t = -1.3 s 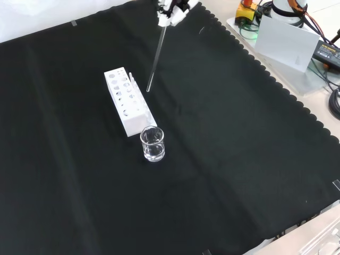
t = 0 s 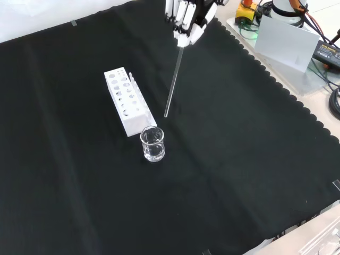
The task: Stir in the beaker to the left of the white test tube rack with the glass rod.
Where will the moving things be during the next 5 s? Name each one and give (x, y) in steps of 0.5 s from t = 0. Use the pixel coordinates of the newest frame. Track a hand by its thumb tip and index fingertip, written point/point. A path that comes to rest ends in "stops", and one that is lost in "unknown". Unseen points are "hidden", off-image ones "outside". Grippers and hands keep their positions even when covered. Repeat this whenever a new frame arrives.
glass stirring rod: (175, 78) (168, 88) (157, 90) (156, 97) (154, 104) (155, 110) (154, 118) (154, 126) (150, 127) (150, 127) (154, 128)
white five-fingered robot hand: (189, 41)/(182, 44) (181, 52)/(174, 55) (168, 55)/(160, 57) (166, 62)/(158, 65) (164, 69)/(156, 73) (164, 76)/(157, 80) (160, 85)/(154, 89) (159, 96)/(152, 100) (155, 97)/(148, 101) (155, 97)/(148, 102) (161, 98)/(153, 103)

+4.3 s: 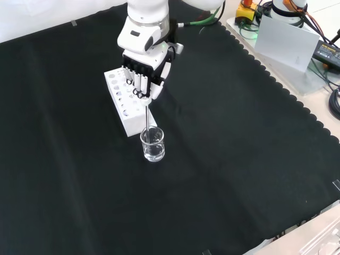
glass stirring rod: (148, 127) (153, 128) (157, 128) (152, 128) (148, 126) (155, 122) (157, 129) (151, 132) (149, 124) (156, 120) (161, 126)
white five-fingered robot hand: (152, 97)/(146, 102) (158, 98)/(151, 103) (164, 99)/(157, 103) (158, 98)/(150, 103) (154, 95)/(147, 100) (162, 91)/(155, 95) (164, 100)/(157, 105) (157, 104)/(150, 109) (156, 94)/(149, 98) (163, 88)/(156, 92) (170, 95)/(162, 100)

